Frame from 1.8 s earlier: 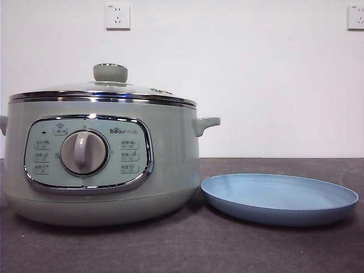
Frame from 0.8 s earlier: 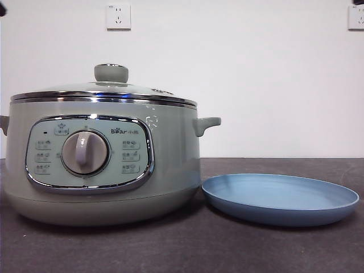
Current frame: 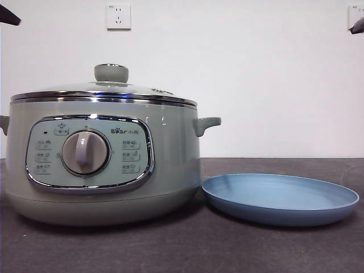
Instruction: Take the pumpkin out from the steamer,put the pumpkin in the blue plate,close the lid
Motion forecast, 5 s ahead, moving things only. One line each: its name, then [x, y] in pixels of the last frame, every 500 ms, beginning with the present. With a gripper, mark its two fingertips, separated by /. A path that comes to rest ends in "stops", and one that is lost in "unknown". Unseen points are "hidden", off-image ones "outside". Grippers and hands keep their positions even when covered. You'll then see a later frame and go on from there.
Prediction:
glass steamer lid: [104, 92] [104, 92] [104, 92] [104, 92] [104, 92] [93, 41] hidden hidden hidden hidden hidden
orange pumpkin: hidden hidden hidden hidden hidden hidden hidden hidden hidden [134, 92] [231, 73]
left gripper: [20, 23]/[48, 0] [68, 33]/[103, 11] [93, 67]/[133, 51] [97, 82]/[131, 76] [99, 82]/[127, 79] outside outside outside outside outside outside
right gripper: [318, 0]/[351, 31] [322, 1]/[354, 37] [322, 2]/[355, 39] [322, 2]/[355, 39] [322, 2]/[355, 39] [302, 1]/[334, 38] [236, 0]/[272, 45] [139, 30]/[184, 61] [98, 112]/[147, 122] [101, 116]/[152, 113] [200, 77]/[256, 65]

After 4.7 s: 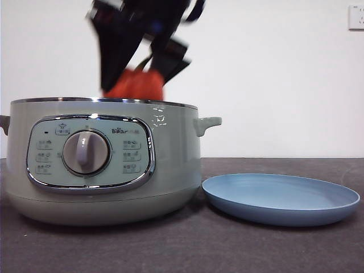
glass steamer lid: hidden hidden hidden [73, 0] [73, 0] [66, 7] [91, 60] [103, 82] [102, 82] [106, 92] [106, 92]
orange pumpkin: [134, 92] [290, 63] [284, 119] [282, 167] [284, 182] stops
left gripper: outside outside outside outside outside outside [87, 44]/[115, 43] [100, 67]/[128, 67] [100, 68]/[128, 68] [101, 82]/[128, 79] [90, 69]/[125, 63]
right gripper: [105, 92]/[157, 85] [257, 70]/[316, 54] [252, 125]/[307, 112] [251, 173]/[302, 161] [249, 189]/[303, 176] [251, 98]/[303, 100] [270, 7]/[322, 22] [271, 6]/[324, 22] [271, 6]/[324, 22] [273, 8]/[326, 23] [276, 12]/[330, 27]

